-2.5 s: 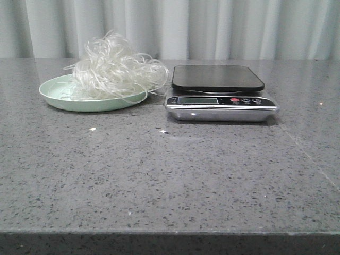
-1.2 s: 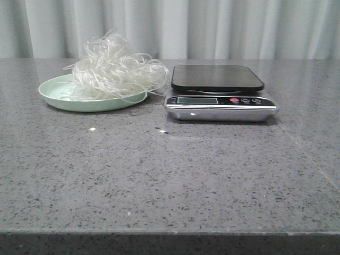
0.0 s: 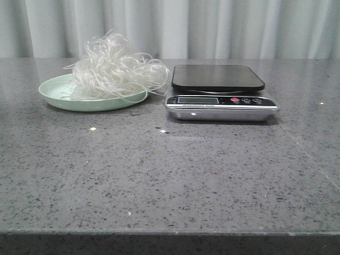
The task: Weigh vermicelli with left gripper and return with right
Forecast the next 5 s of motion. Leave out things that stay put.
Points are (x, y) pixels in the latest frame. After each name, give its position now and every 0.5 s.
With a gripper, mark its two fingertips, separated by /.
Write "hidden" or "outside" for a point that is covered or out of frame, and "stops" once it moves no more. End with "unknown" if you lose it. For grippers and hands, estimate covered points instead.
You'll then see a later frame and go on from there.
white vermicelli bundle: (115, 71) (115, 71) (117, 74) (120, 75) hidden hidden (223, 27) (222, 57) stops
left gripper: outside (82, 22)/(118, 18) (93, 52)/(126, 49) (106, 64)/(122, 63) outside outside outside (214, 31)/(224, 28) (214, 38)/(224, 36) outside outside

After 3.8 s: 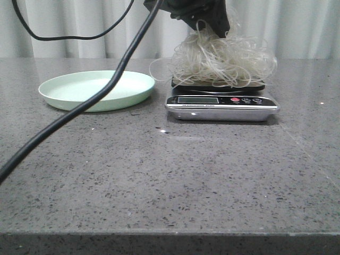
white vermicelli bundle: (223, 57) (223, 56) (223, 56) (223, 55) (223, 55) (223, 55) (223, 55) (223, 55) (223, 55) (224, 57) (232, 37)
right gripper: outside outside outside outside outside outside outside outside outside (213, 34)/(243, 44) (221, 40)/(238, 45)

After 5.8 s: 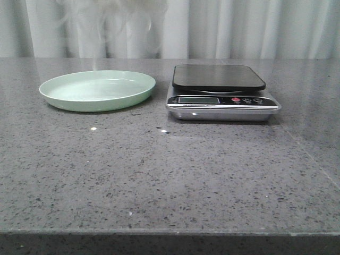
white vermicelli bundle: (116, 1) (104, 70) stops
right gripper: outside (86, 32)/(108, 35) (78, 32)/(112, 39) outside outside outside outside outside outside outside outside

